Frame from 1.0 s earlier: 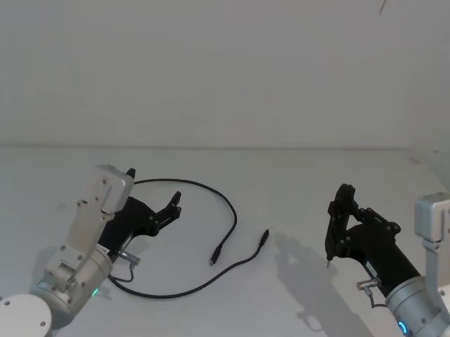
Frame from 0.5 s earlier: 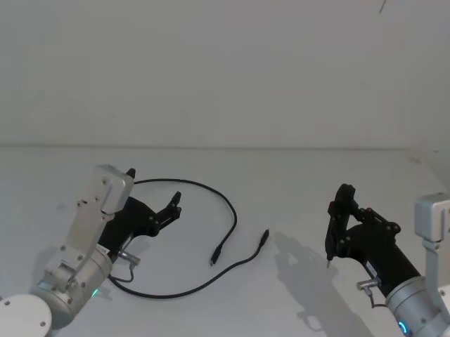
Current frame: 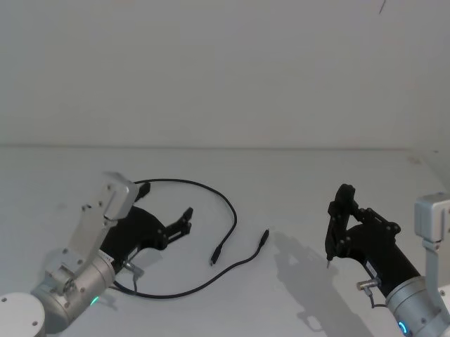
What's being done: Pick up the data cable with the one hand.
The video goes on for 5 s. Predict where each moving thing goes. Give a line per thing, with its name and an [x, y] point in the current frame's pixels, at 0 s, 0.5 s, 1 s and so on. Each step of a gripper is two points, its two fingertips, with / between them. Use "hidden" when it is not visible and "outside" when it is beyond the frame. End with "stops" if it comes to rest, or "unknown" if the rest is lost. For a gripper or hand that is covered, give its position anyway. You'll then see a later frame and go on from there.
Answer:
robot's left gripper: [151, 186]/[192, 212] [170, 228]/[205, 258] [190, 280]/[218, 314] [204, 295]/[227, 331] [214, 286]/[234, 315] [220, 285]/[235, 306] [223, 284]/[236, 301] [227, 277]/[238, 291] [231, 278]/[239, 288] [231, 277]/[236, 284] [223, 268]/[225, 271]

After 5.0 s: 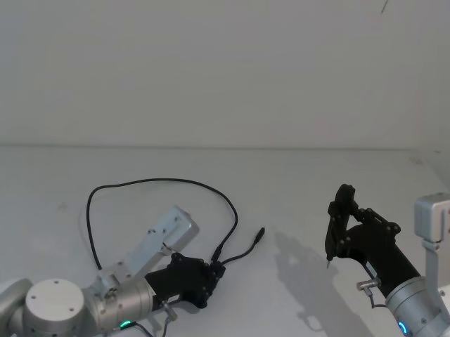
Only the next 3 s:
black data cable: [172, 234] [171, 236] [171, 243] [169, 252] [169, 258] stops
black electric screwdriver: [337, 221] [337, 221] [332, 216] [319, 203] [302, 205] [289, 208] [285, 208]
robot's left gripper: [223, 268]/[225, 271] [215, 267]/[217, 269] [211, 283]/[213, 286] [207, 294]/[209, 297] [206, 297]/[208, 300] stops
robot's right gripper: [334, 205]/[347, 202] [334, 205]/[347, 202] [334, 205]/[347, 201] [318, 186]/[332, 183] [299, 184]/[313, 182] [287, 187]/[300, 185] [282, 187]/[295, 185]

